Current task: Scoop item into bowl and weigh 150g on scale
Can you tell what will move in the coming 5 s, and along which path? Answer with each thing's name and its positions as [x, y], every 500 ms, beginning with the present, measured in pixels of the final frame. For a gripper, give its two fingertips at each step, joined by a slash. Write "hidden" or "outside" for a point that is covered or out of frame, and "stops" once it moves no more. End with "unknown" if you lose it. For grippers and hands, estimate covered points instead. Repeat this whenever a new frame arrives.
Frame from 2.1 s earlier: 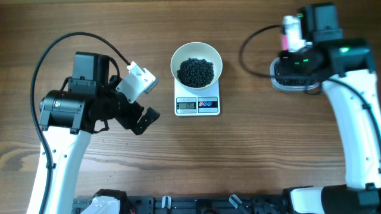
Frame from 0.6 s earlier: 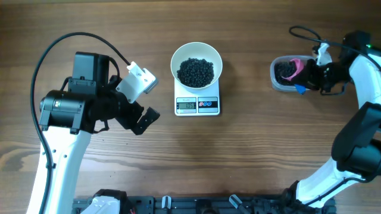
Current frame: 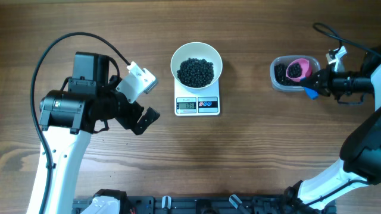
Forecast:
pink scoop with blue handle: [302, 75] [288, 60] [243, 54] [206, 59] hidden hidden hidden [290, 77] [294, 75] [292, 68] [241, 51]
robot's right gripper: [301, 83]/[301, 83] [300, 66]/[300, 66] [239, 53]/[239, 53] [203, 67]/[203, 67] [218, 69]/[218, 68] [219, 65]/[219, 65] [307, 68]/[308, 68] [284, 88]/[284, 88] [289, 83]/[290, 83] [290, 78]/[290, 78] [243, 58]/[244, 59]

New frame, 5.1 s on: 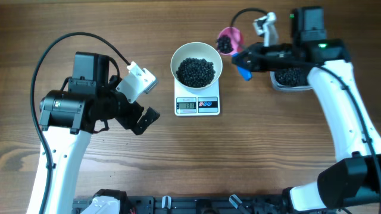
pink scoop with blue handle: [233, 49] [226, 48] [221, 50] [217, 52] [214, 52] [212, 52] [211, 55] [209, 57] [209, 53] stops
robot's right gripper: [233, 61]/[233, 61] [225, 60]/[225, 60] [221, 63]/[222, 63] [218, 62]/[218, 62] [214, 66]/[214, 66] [213, 66]/[214, 66] [214, 66]/[214, 66] [210, 70]/[211, 70] [209, 66]/[210, 66] stops

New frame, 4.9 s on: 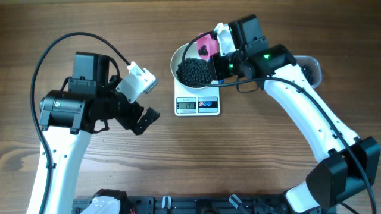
pink scoop with blue handle: [211, 53] [205, 52] [200, 49] [204, 51] [207, 52] [210, 53] [209, 55] [207, 58] [204, 59] [198, 58] [231, 53]
robot's right gripper: [210, 65]/[210, 65] [203, 67]/[204, 67] [205, 57]/[206, 57] [208, 67]/[209, 67] [210, 64]/[210, 64] [209, 63]/[210, 63] [210, 66]/[211, 66] [209, 69]/[210, 69] [207, 73]/[208, 73] [199, 75]/[200, 75] [220, 55]/[220, 55]

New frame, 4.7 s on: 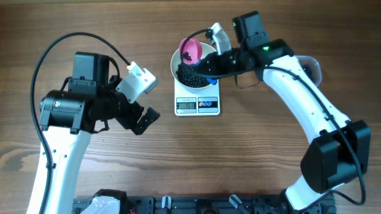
pink scoop with blue handle: [195, 58] [254, 51] [299, 75] [216, 36] [205, 62] [201, 64] [212, 58] [224, 51] [253, 54] [304, 74] hidden
robot's right gripper: [199, 68]/[199, 68] [253, 60]/[253, 60] [310, 83]/[310, 83] [219, 48]/[220, 48] [212, 70]/[212, 70] [208, 71]/[209, 71] [205, 70]/[205, 69] [203, 70]/[204, 70] [265, 63]/[265, 63] [304, 86]/[305, 86] [318, 77]/[318, 77]

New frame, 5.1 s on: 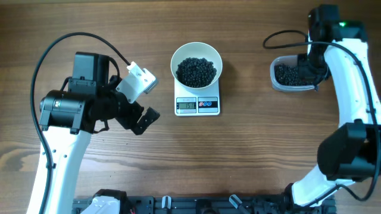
pink scoop with blue handle: hidden [338, 71] [301, 98] [265, 124] [260, 127] stops
robot's left gripper: [136, 92]/[158, 116] [136, 92]/[158, 116] [136, 92]/[158, 116] [136, 92]/[158, 116] [136, 92]/[158, 116] [136, 92]/[158, 116] [136, 92]/[158, 116] [136, 92]/[158, 116] [136, 92]/[158, 116] [117, 109]/[150, 129] [113, 112]/[145, 118]
robot's right gripper: [315, 77]/[316, 77] [328, 89]/[329, 90] [266, 125]/[266, 126] [256, 121]/[270, 140] [287, 84]/[288, 105] [278, 111]/[304, 105] [265, 112]/[297, 103] [264, 113]/[296, 107] stops

